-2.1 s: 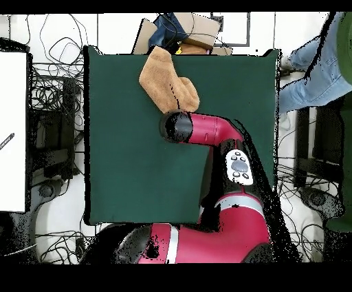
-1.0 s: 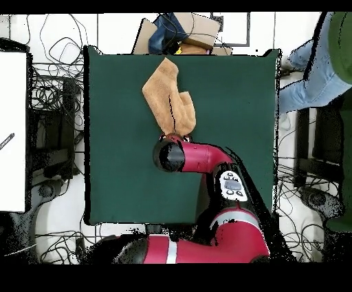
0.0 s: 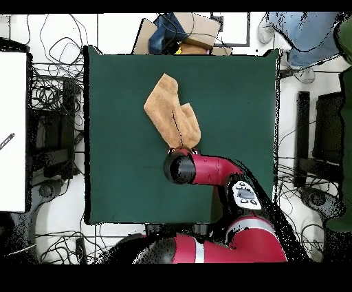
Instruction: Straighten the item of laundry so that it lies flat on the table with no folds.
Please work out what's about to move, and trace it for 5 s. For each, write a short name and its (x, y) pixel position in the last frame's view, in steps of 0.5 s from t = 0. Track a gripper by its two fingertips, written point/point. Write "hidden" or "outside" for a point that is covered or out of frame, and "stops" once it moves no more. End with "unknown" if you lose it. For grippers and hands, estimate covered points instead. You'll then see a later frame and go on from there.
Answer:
tan towel: (174, 118) (175, 120) (174, 122) (174, 126) (174, 132) (174, 136) (175, 137) stops
multicoloured ring stacking toy: hidden hidden hidden (351, 48) (335, 26) hidden hidden hidden hidden hidden hidden
gripper: (187, 151)/(187, 151) (187, 153)/(187, 153) (185, 156)/(186, 156) (184, 161)/(184, 161) (182, 168)/(182, 168) (182, 170)/(182, 170) (183, 170)/(183, 170) (178, 171)/(188, 171) (179, 171)/(189, 170) (182, 164)/(193, 164) (185, 160)/(195, 160)

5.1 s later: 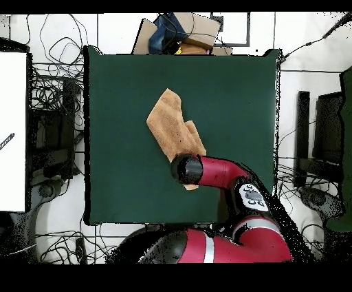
gripper: (186, 159)/(196, 160) (188, 154)/(198, 154) (184, 151)/(194, 152) (180, 150)/(189, 150) (184, 150)/(184, 150) (187, 149)/(188, 149) (188, 152)/(188, 152) (189, 158)/(189, 158) (189, 159)/(189, 159) (186, 160)/(187, 160) (185, 160)/(185, 160)

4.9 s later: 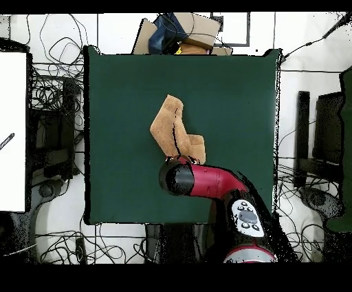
gripper: (185, 160)/(185, 160) (186, 159)/(186, 159) (190, 156)/(190, 156) (190, 156)/(190, 156) (188, 156)/(188, 156) (188, 155)/(188, 155) (189, 152)/(189, 152) (189, 151)/(189, 151) (189, 151)/(189, 151) (187, 154)/(187, 154) (186, 156)/(187, 156)

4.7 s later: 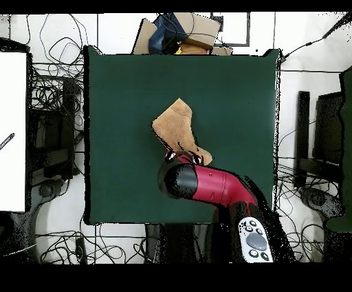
tan towel: (181, 142) (181, 142) (183, 143) (183, 144) (186, 148) stops
gripper: (187, 155)/(187, 155) (186, 157)/(187, 157) (190, 156)/(190, 156) (189, 157)/(189, 157) (184, 156)/(195, 158) (186, 156)/(198, 158) (185, 155)/(196, 157) (176, 152)/(187, 154) (178, 150)/(188, 152) (187, 146)/(197, 148) (191, 139)/(201, 141)

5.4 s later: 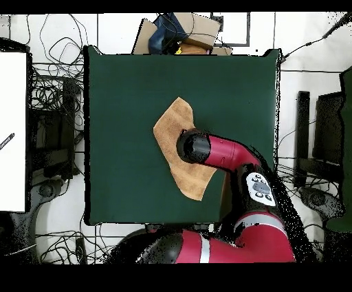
gripper: (192, 135)/(202, 137) (192, 134)/(202, 135) (192, 130)/(203, 132) (195, 124)/(206, 126) (196, 123)/(206, 125) (195, 121)/(205, 123) (192, 121)/(203, 122) (187, 118)/(198, 119) (197, 119)/(208, 119) (200, 126)/(211, 126) (192, 134)/(202, 133)

